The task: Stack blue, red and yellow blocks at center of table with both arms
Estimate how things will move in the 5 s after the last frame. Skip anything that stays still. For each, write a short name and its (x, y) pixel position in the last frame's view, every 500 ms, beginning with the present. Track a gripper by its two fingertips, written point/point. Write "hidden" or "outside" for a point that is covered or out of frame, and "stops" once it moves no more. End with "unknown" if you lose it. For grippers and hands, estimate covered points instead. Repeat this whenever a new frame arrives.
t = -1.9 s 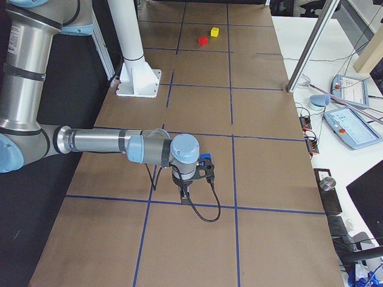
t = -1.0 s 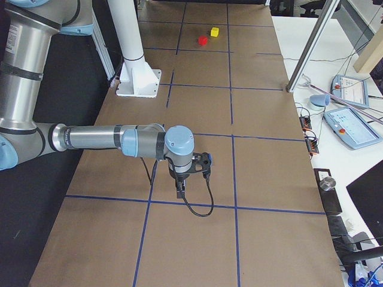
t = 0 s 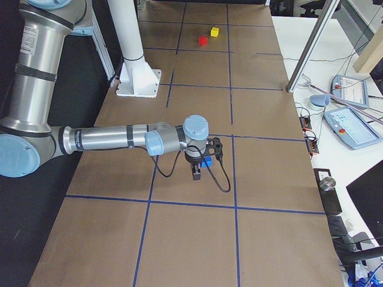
blue block: (206, 160) (206, 160) (206, 160) (206, 159) (208, 154) (210, 149) (210, 128) (210, 104) (210, 84) (207, 84) (205, 84)
robot's right gripper: (194, 157)/(197, 175) (199, 150)/(203, 166) (199, 151)/(203, 166) (199, 153)/(203, 167) (203, 153)/(205, 165) (209, 142)/(210, 150) (211, 105)/(211, 113) (211, 85)/(210, 91) (209, 81)/(208, 87) (205, 81)/(204, 87) (205, 81)/(204, 87)

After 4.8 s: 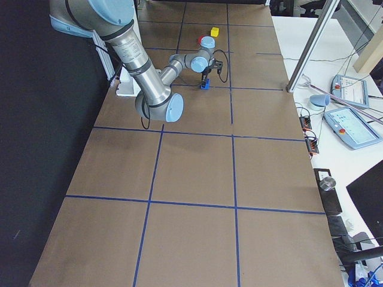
robot's left gripper: outside outside (207, 3)/(203, 5) (208, 16)/(204, 19) (209, 32)/(202, 36) (208, 37)/(201, 41) (208, 37)/(200, 41) (205, 39)/(199, 42) (203, 41)/(200, 44) (204, 52)/(202, 55) (203, 66)/(202, 70)
robot's right gripper: (205, 81)/(204, 87) (205, 77)/(204, 86) (208, 72)/(206, 83) (209, 81)/(206, 93) (209, 83)/(207, 95) (209, 84)/(207, 96) (209, 84)/(207, 96) (209, 84)/(206, 96) (210, 84)/(207, 96) (211, 89)/(208, 101) (210, 100)/(208, 112)

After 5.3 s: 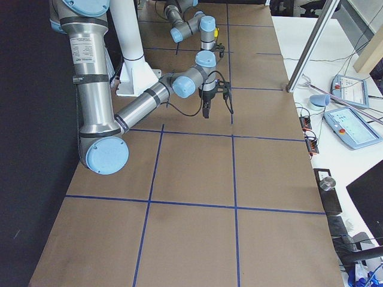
robot's left gripper: (207, 71)/(206, 76) (207, 74)/(205, 79) (206, 75)/(205, 80) (207, 75)/(206, 80) (206, 75)/(205, 81) (207, 73)/(205, 82) (211, 63)/(209, 70) (219, 42)/(215, 48) (227, 19)/(221, 24) (223, 16)/(218, 21) (217, 24)/(214, 28)
robot's right gripper: (209, 104)/(207, 117) (208, 105)/(207, 118) (208, 105)/(206, 118) (208, 105)/(206, 118) (208, 105)/(206, 118) (208, 105)/(207, 118) (208, 105)/(207, 118) (209, 106)/(207, 120) (214, 116)/(213, 131) (215, 125)/(214, 141) (215, 127)/(214, 142)

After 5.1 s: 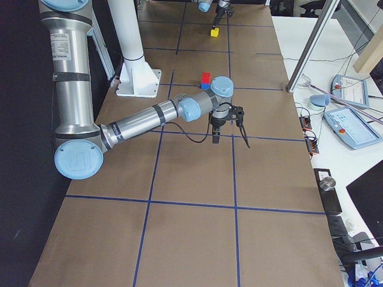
yellow block: (214, 32) (214, 32) (216, 34) (218, 36) (210, 51) (204, 65) (204, 69) (204, 71) stops
robot's left gripper: (217, 27)/(213, 31) (217, 29)/(213, 34) (218, 31)/(215, 34) (221, 33)/(220, 36) (209, 52)/(208, 56) (205, 63)/(204, 68) (206, 67)/(205, 72) stops

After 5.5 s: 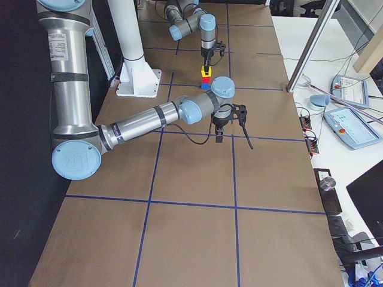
robot's left gripper: (208, 69)/(207, 74) (208, 68)/(207, 75) (209, 65)/(208, 73) (212, 45)/(210, 52) (215, 22)/(210, 28) outside/(212, 2) outside outside outside stops
robot's right gripper: (219, 125)/(219, 141) (219, 125)/(219, 141) (219, 124)/(219, 140) (226, 129)/(226, 146) (232, 149)/(235, 169) (222, 163)/(226, 184) (197, 179)/(201, 200) (188, 175)/(191, 196) stops

